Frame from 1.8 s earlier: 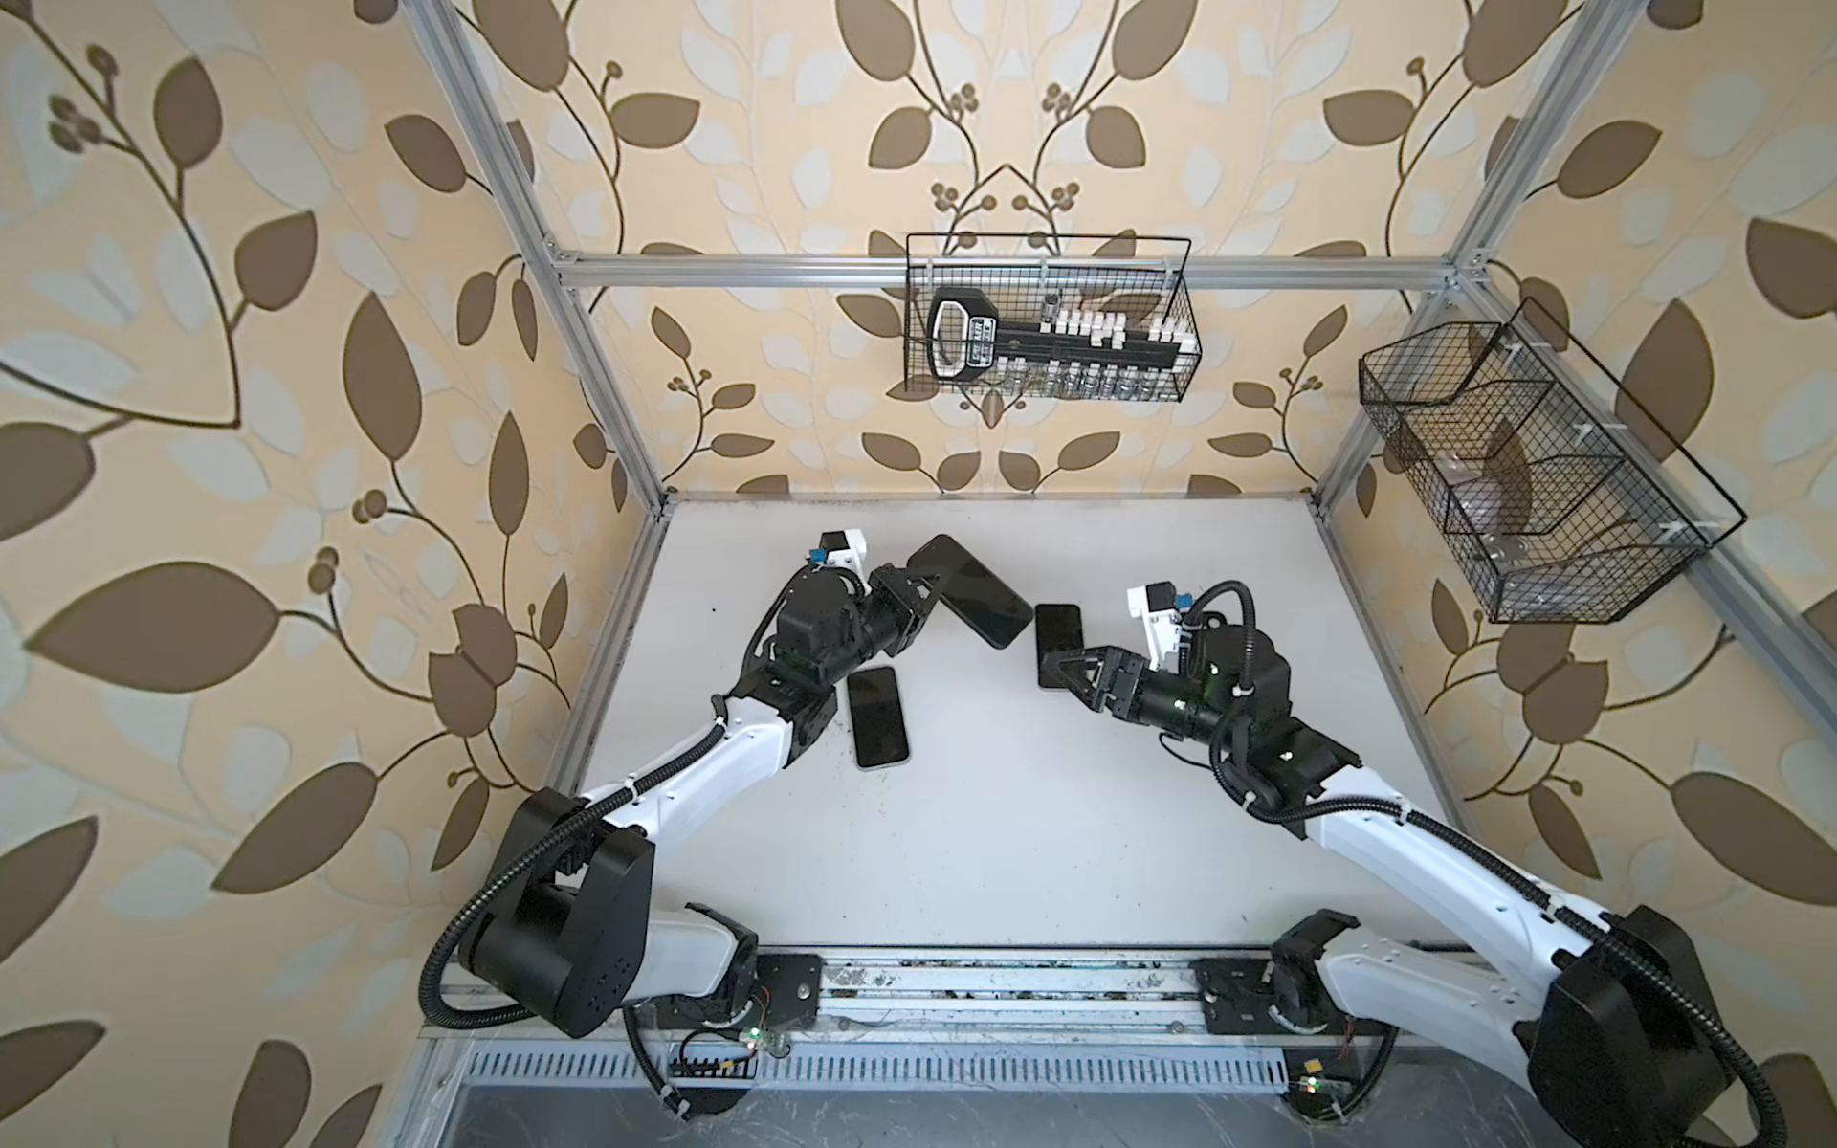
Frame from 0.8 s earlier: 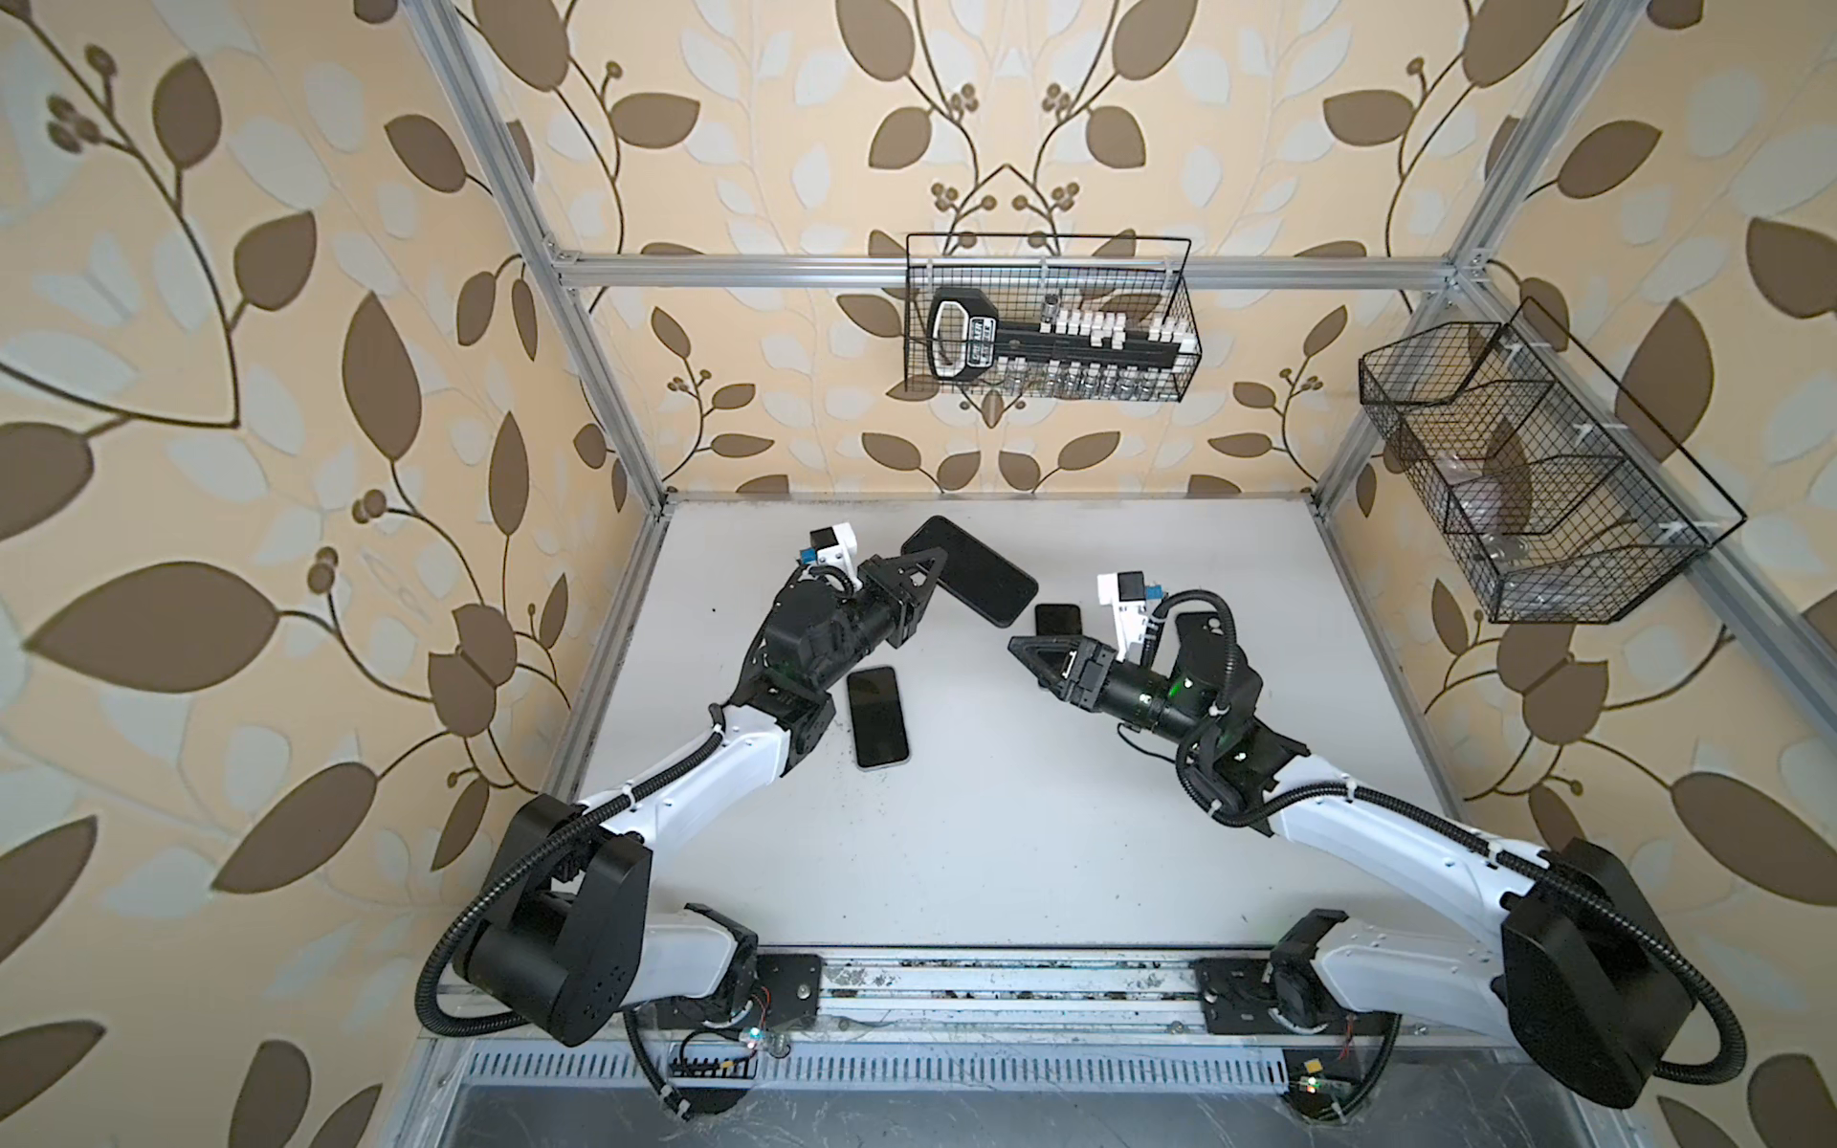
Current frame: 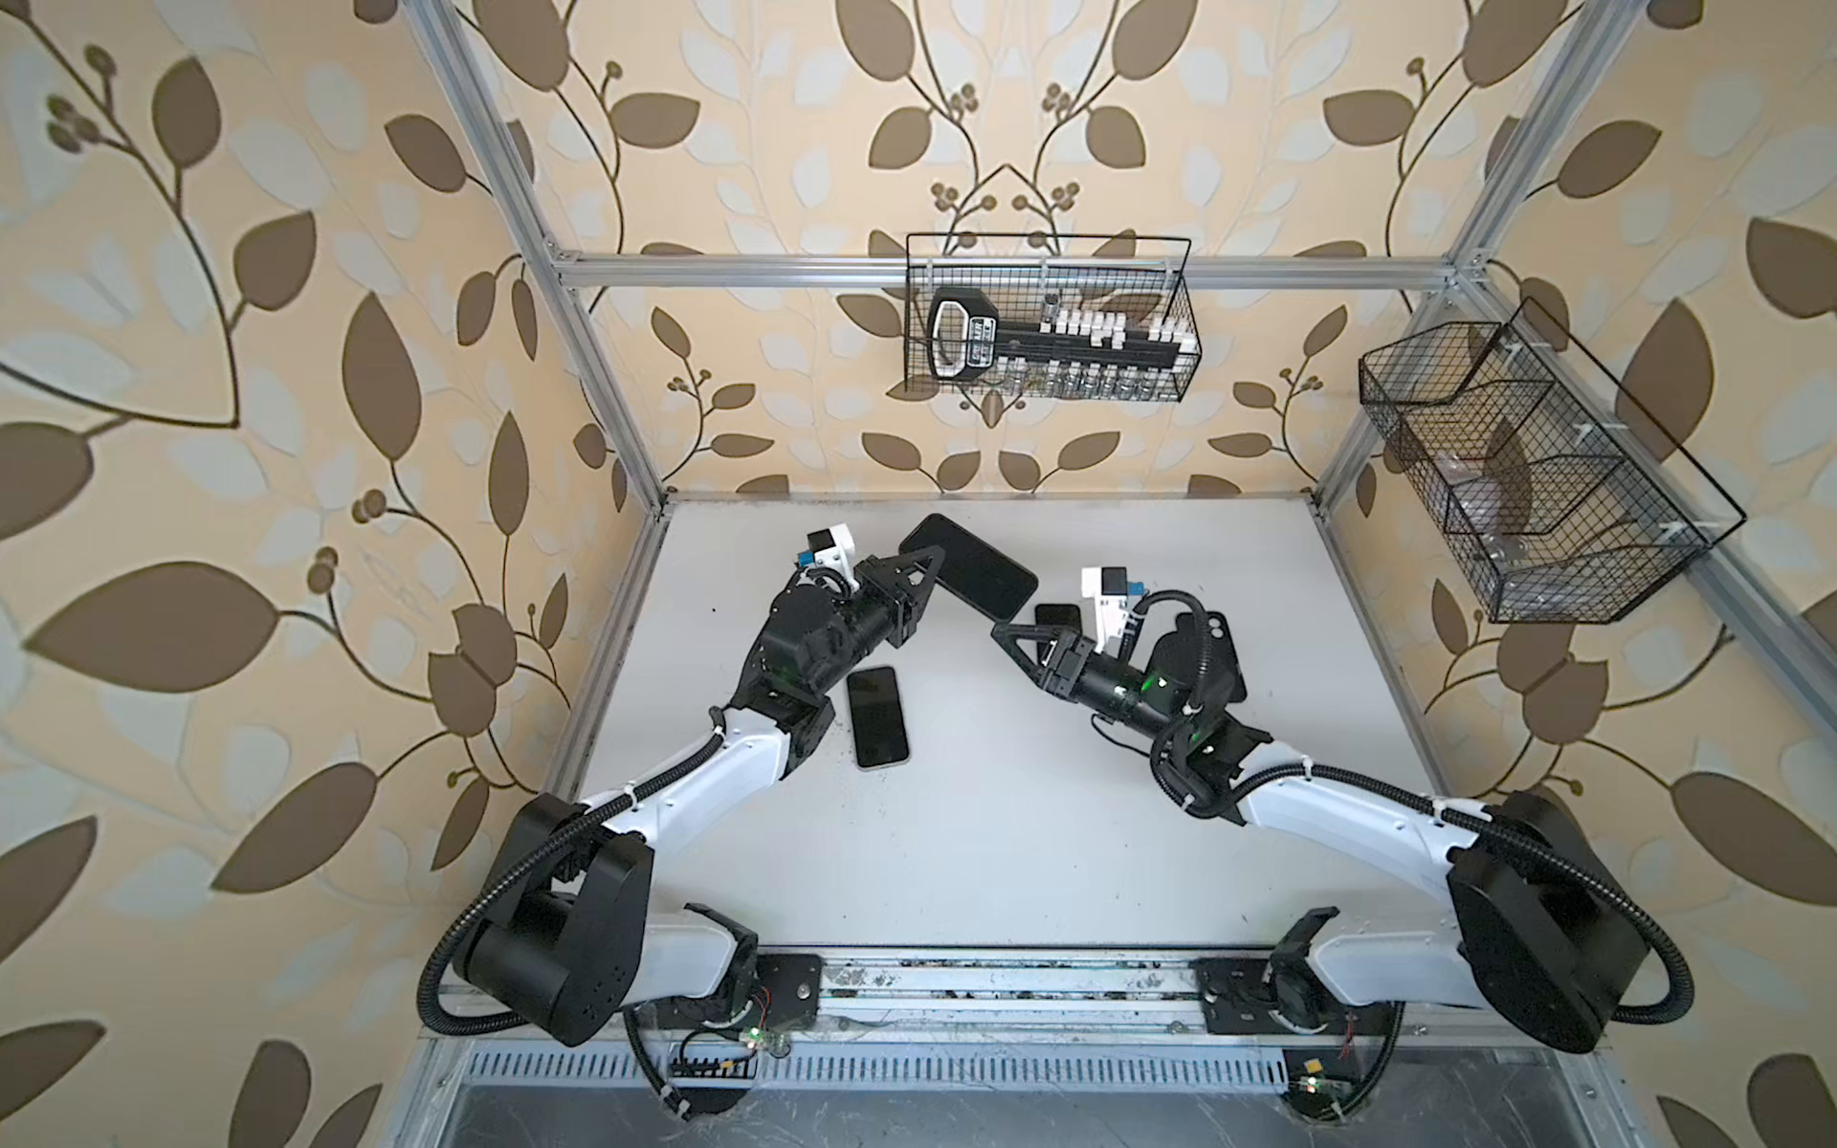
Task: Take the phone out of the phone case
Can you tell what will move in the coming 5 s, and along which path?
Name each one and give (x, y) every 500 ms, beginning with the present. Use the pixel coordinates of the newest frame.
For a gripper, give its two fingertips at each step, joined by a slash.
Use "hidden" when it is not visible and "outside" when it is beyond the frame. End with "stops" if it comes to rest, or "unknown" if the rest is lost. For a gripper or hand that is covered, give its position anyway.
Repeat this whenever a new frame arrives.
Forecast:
robot's right gripper: (995, 630)/(1005, 636) (993, 628)/(1003, 634) (994, 627)/(1003, 633) (996, 617)/(1004, 622) (987, 616)/(994, 621) (984, 616)/(987, 618) (981, 613)/(983, 614) (980, 617)/(983, 617) (984, 633)/(987, 632) (990, 639)/(994, 636) (1039, 646)/(1054, 633)

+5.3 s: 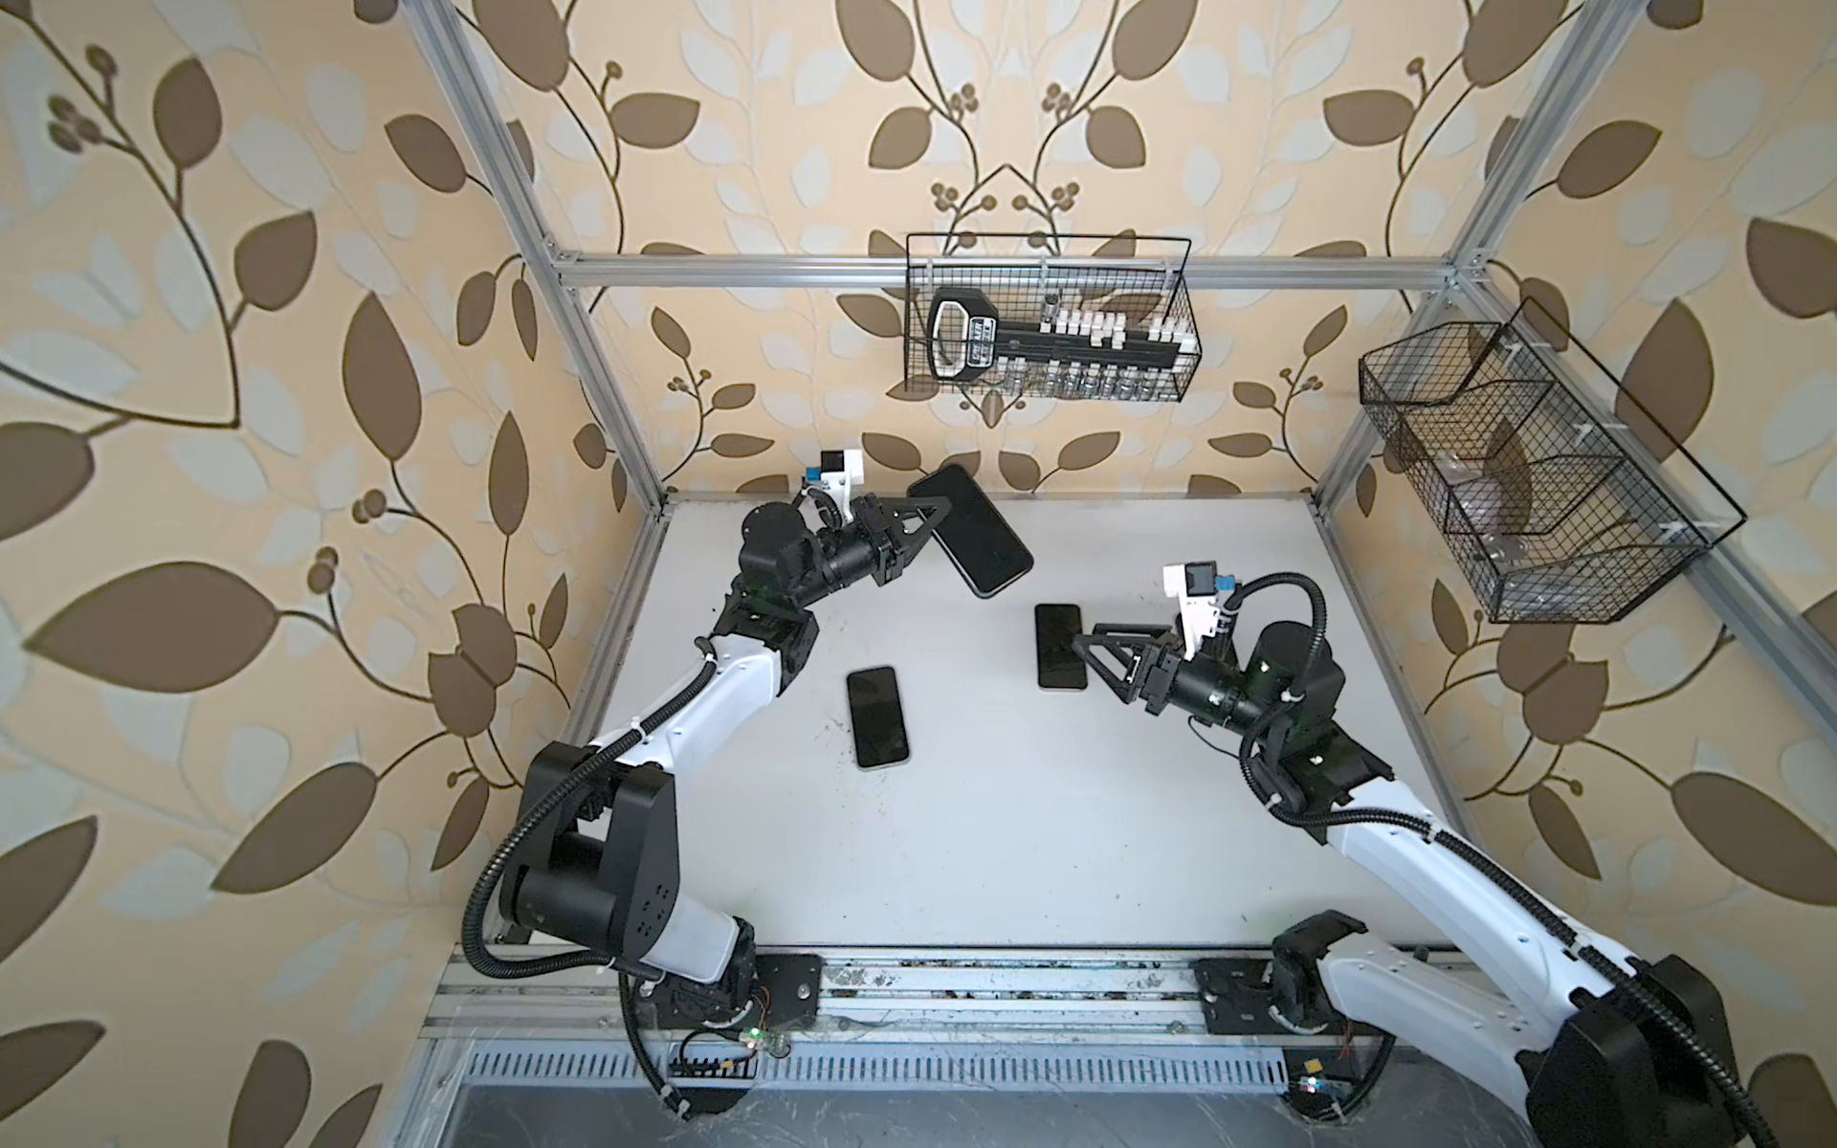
black smartphone: (970, 531) (984, 558) (984, 578) (984, 584) (984, 585) (984, 585) (983, 588) (982, 593) (990, 580) (979, 564) (954, 553)
black phone case: (970, 531) (984, 558) (984, 578) (984, 584) (984, 585) (984, 585) (983, 588) (982, 593) (990, 580) (979, 564) (954, 553)
robot's left gripper: (949, 509)/(949, 505) (977, 528)/(979, 527) (984, 544)/(985, 546) (984, 553)/(984, 554) (984, 555)/(984, 556) (984, 555)/(985, 556) (985, 556)/(985, 557) (988, 561)/(988, 562) (999, 557)/(999, 558) (960, 521)/(963, 518) (931, 532)/(930, 527)
robot's right gripper: (1075, 641)/(1093, 632) (1078, 618)/(1096, 600) (1032, 674)/(1047, 645) (1015, 668)/(1025, 642) (1007, 667)/(1012, 648) (1003, 662)/(1006, 649) (1003, 664)/(1004, 660) (995, 673)/(995, 671) (1009, 669)/(1010, 667) (1051, 657)/(1063, 633) (1054, 644)/(1063, 632)

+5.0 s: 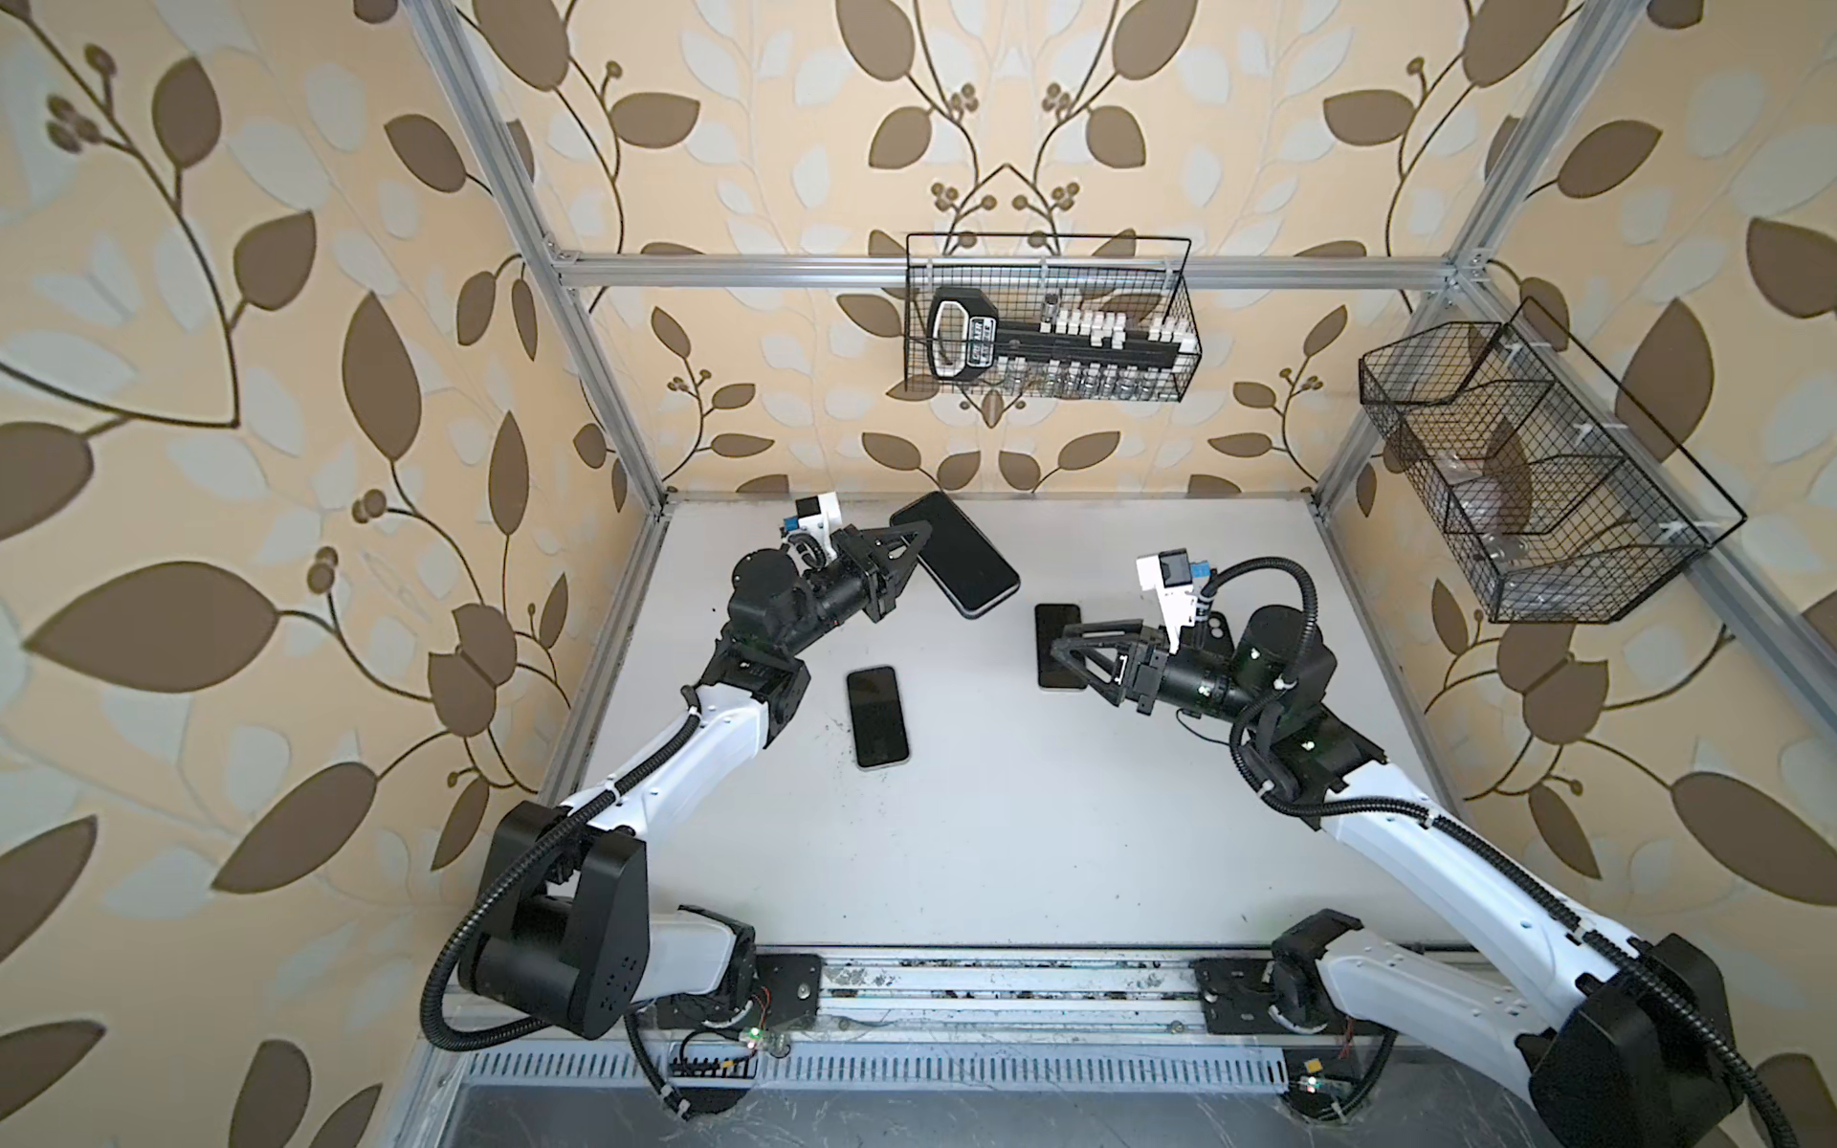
black smartphone: (953, 554) (965, 550) (972, 553) (977, 556) (981, 559) (987, 557) (990, 557) (992, 555) (994, 554) (1007, 558) (1016, 558)
black phone case: (953, 554) (965, 550) (972, 553) (977, 556) (981, 559) (987, 557) (990, 557) (992, 555) (994, 554) (1007, 558) (1016, 561)
robot's left gripper: (931, 533)/(931, 528) (942, 528)/(940, 523) (944, 535)/(942, 530) (952, 539)/(951, 534) (958, 541)/(956, 536) (961, 538)/(960, 533) (965, 538)/(964, 533) (969, 537)/(967, 531) (970, 534)/(968, 529) (985, 544)/(984, 539) (992, 531)/(992, 527)
robot's right gripper: (1054, 646)/(1064, 634) (1027, 627)/(1036, 623) (1020, 610)/(1027, 605) (1025, 604)/(1033, 599) (1034, 593)/(1043, 589) (1045, 603)/(1054, 601) (1048, 599)/(1054, 595) (1045, 601)/(1051, 597) (1043, 598)/(1050, 596) (1044, 584)/(1047, 588) (1051, 583)/(1051, 588)

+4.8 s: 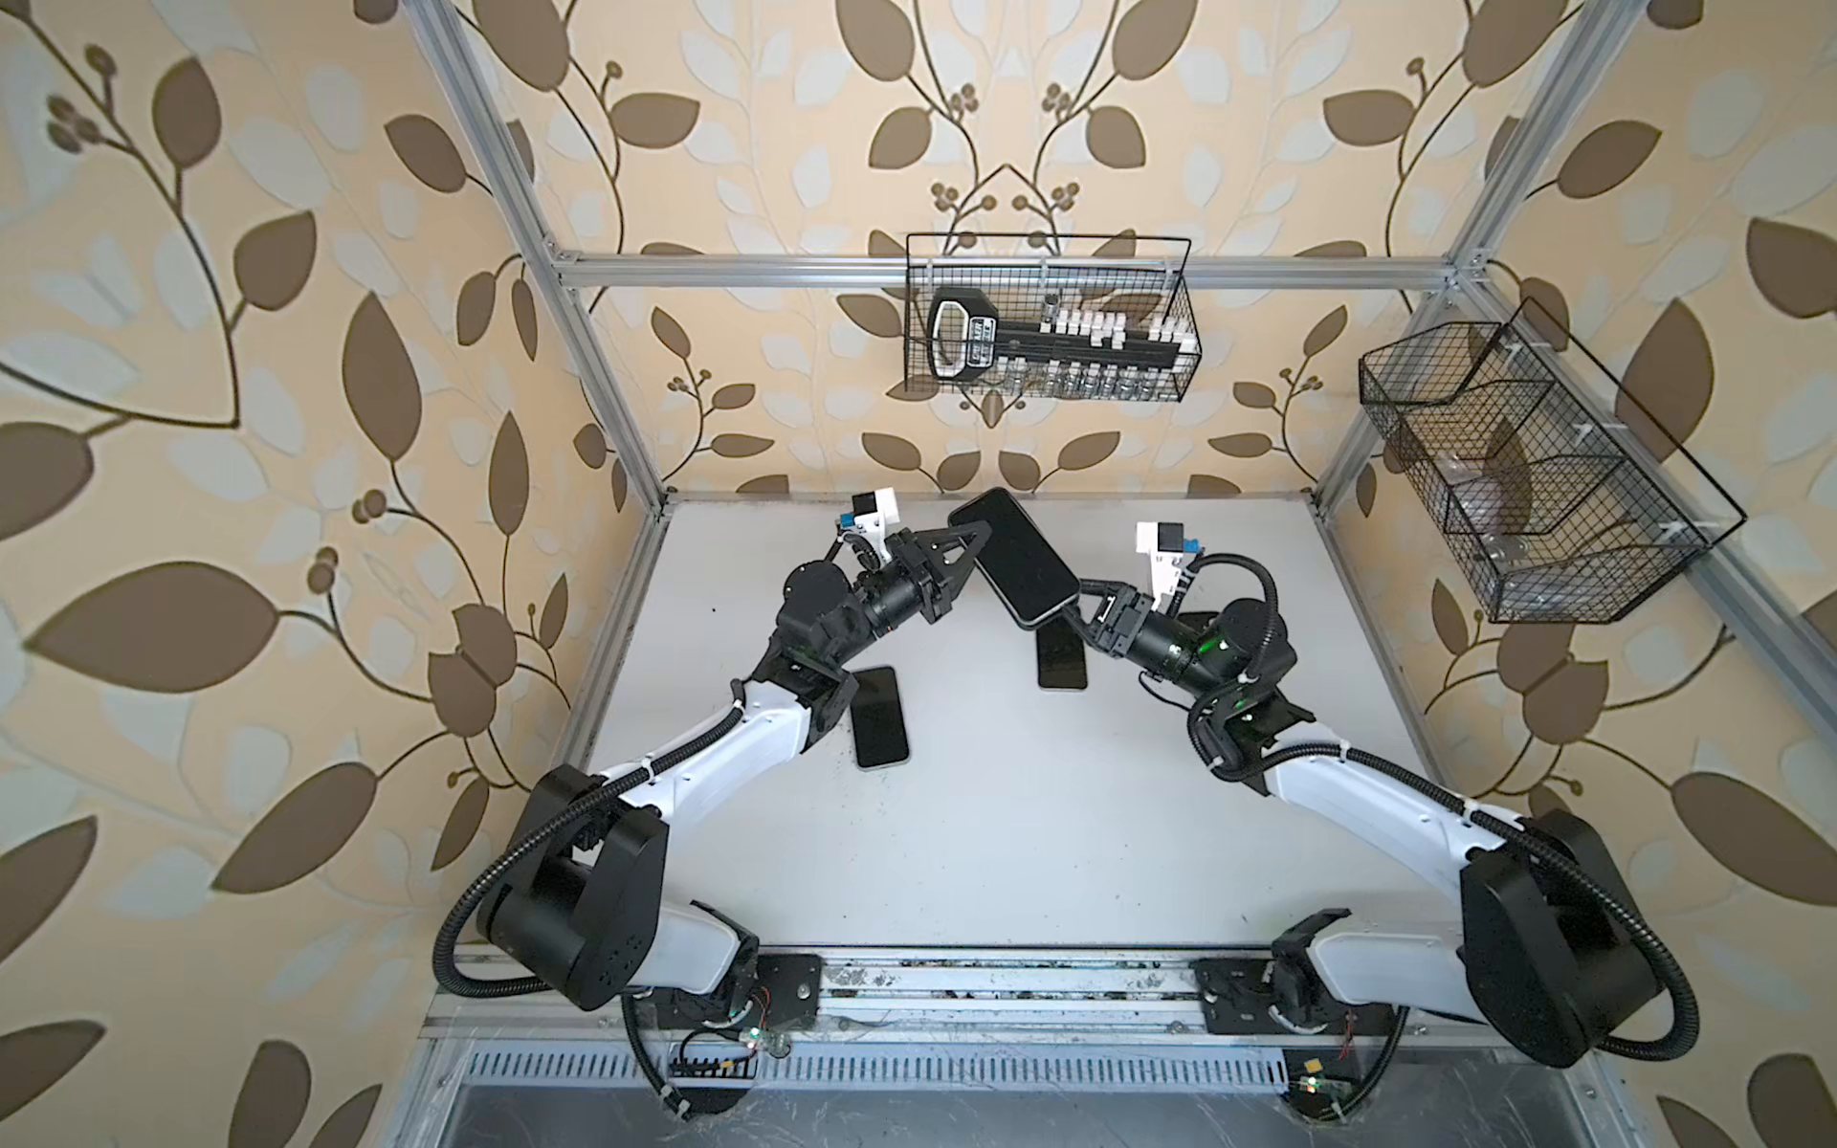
robot's left gripper: (989, 534)/(989, 529) (993, 535)/(993, 531) (995, 555)/(998, 541) (988, 567)/(996, 534) (963, 591)/(973, 537) (968, 614)/(975, 552) (985, 623)/(991, 558) (993, 627)/(1001, 562) (998, 626)/(1005, 561) (994, 626)/(999, 571) (991, 620)/(992, 584)
robot's right gripper: (1045, 583)/(1046, 587) (1054, 587)/(1054, 592) (1065, 589)/(1064, 591) (1073, 582)/(1072, 583) (1076, 586)/(1076, 587) (1062, 588)/(1061, 589) (1038, 597)/(1038, 598) (1025, 604)/(1025, 605) stops

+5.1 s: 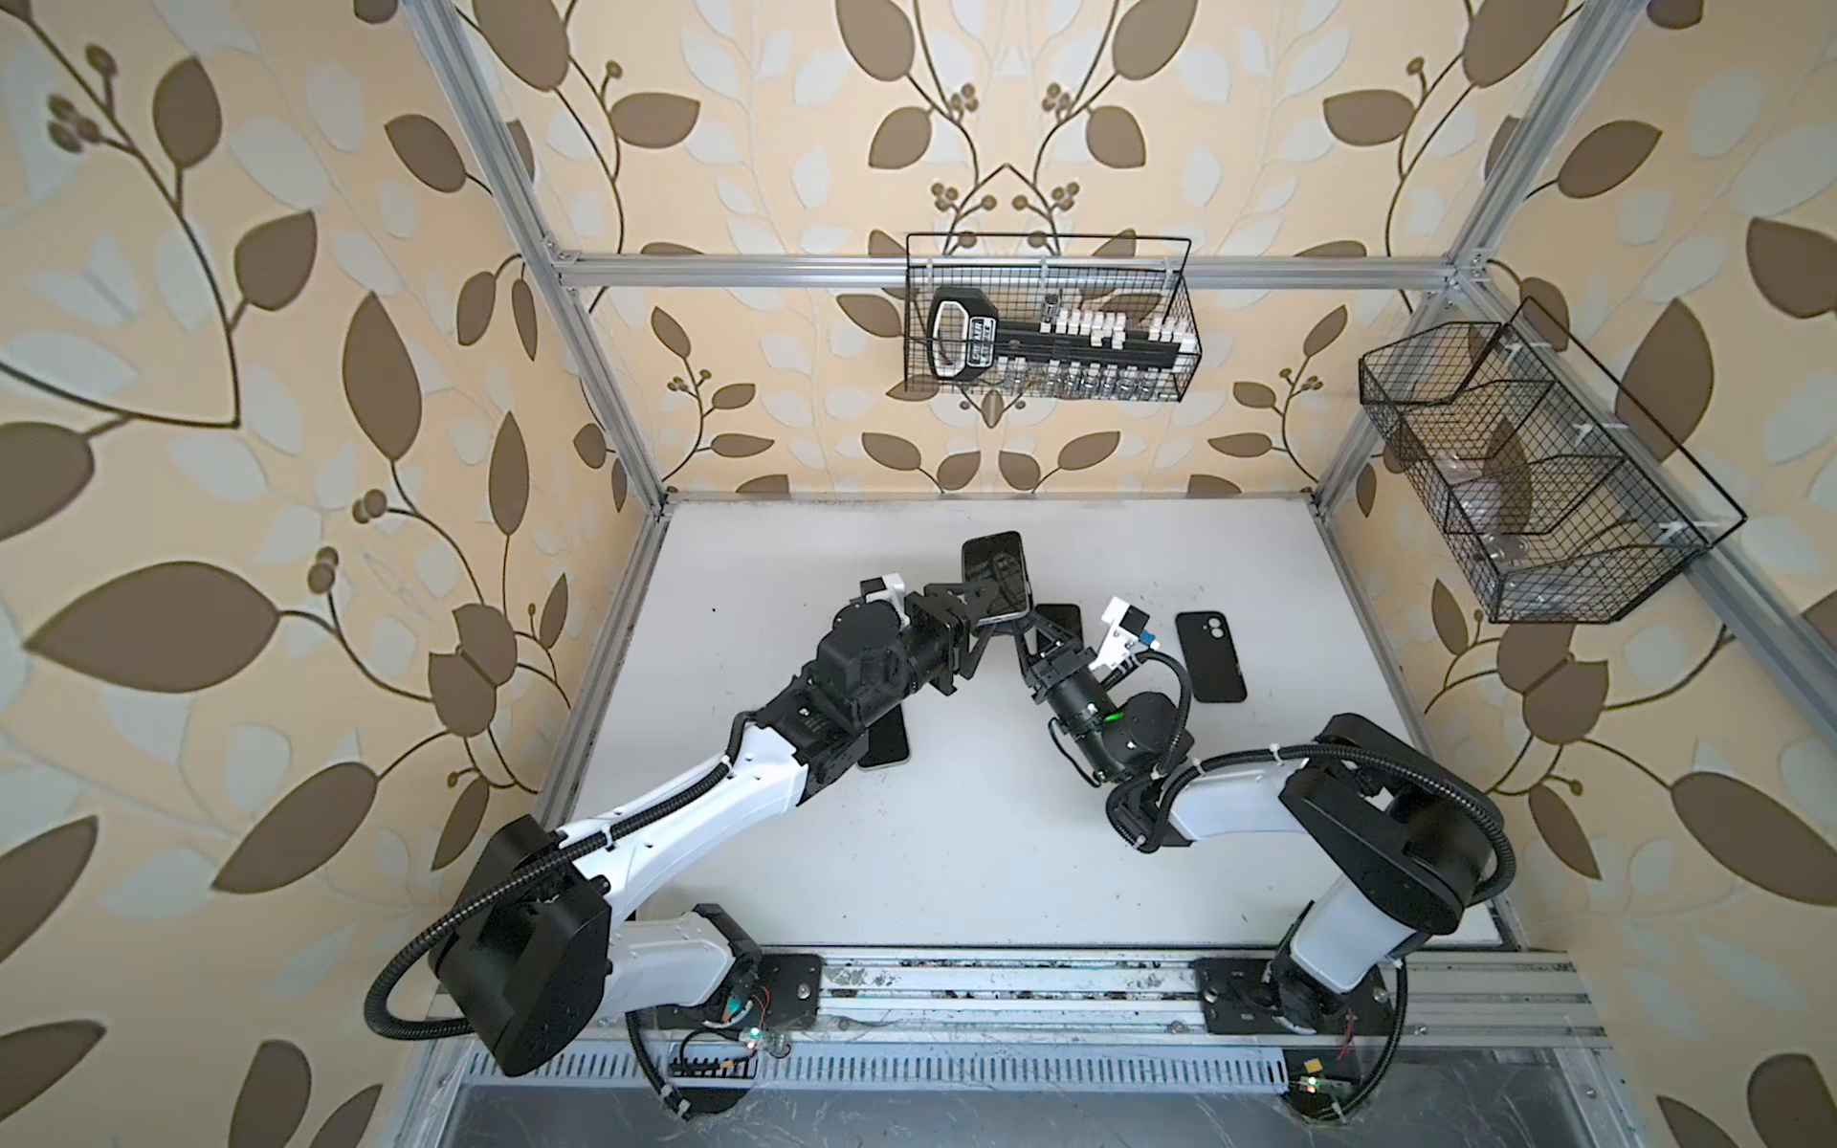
black smartphone: (996, 577) (993, 577) (993, 577) (1001, 567) (1012, 553) (1027, 544) (989, 542) (972, 552) (968, 555) (970, 557) (953, 571)
black phone case: (996, 585) (996, 585) (996, 585) (1002, 584) (1020, 584) (1045, 588) (1120, 604) (1148, 641) (1152, 661) stops
robot's left gripper: (992, 618)/(993, 585) (994, 613)/(995, 593) (998, 605)/(998, 599) (1012, 591)/(1012, 585) (1019, 584)/(1019, 579) (1035, 572)/(1034, 566) (995, 577)/(996, 572) (972, 582)/(972, 577) (967, 586)/(968, 581) (969, 588)/(970, 583) (953, 604)/(955, 599)
robot's right gripper: (1013, 608)/(1013, 608) (1011, 609)/(1011, 610) (1011, 609)/(1011, 610) (1017, 607)/(1017, 608) (1024, 611)/(1024, 612) (1052, 625)/(1052, 626) (1140, 628)/(1141, 629) (1167, 661)/(1168, 663) (1173, 682)/(1176, 687) (1176, 685)/(1190, 706) (1202, 670)/(1222, 694)

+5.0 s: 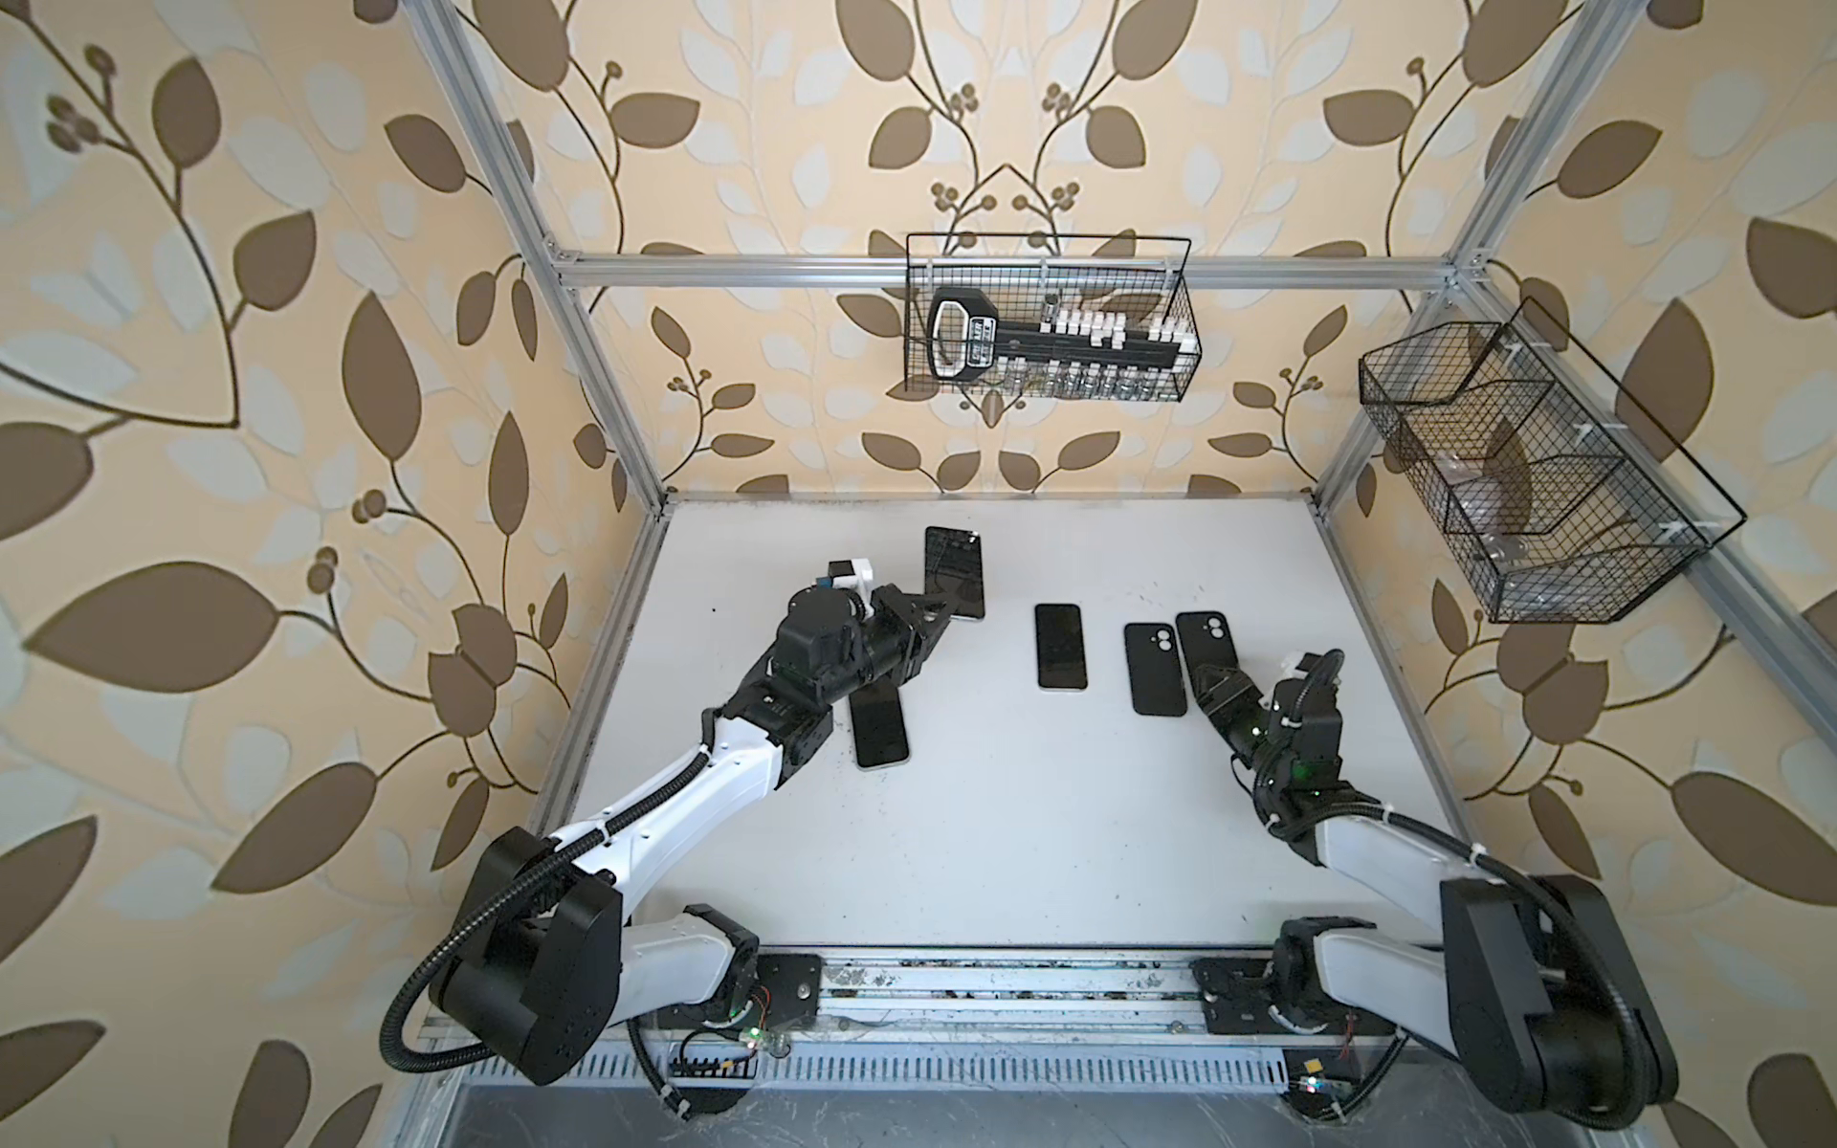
black smartphone: (953, 571) (950, 608) (969, 631) (981, 639) (995, 635) stops
robot's left gripper: (953, 604)/(955, 599) (949, 640)/(952, 636) (967, 673)/(970, 670) (979, 666)/(982, 663) (997, 664)/(1000, 660) (1000, 676)/(1010, 663) (995, 677)/(1010, 657) (982, 684)/(1009, 655) (957, 691)/(999, 656) (878, 626)/(940, 594) (753, 645)/(815, 603)
robot's right gripper: (1202, 670)/(1222, 694) (1193, 657)/(1227, 685) (1167, 667)/(1213, 697) (1168, 672)/(1215, 701) (1167, 680)/(1214, 709) (1170, 680)/(1217, 710) (1171, 681)/(1218, 710) (1174, 686)/(1222, 715) (1145, 686)/(1200, 705) (1071, 699)/(1135, 698) (986, 696)/(1056, 680)

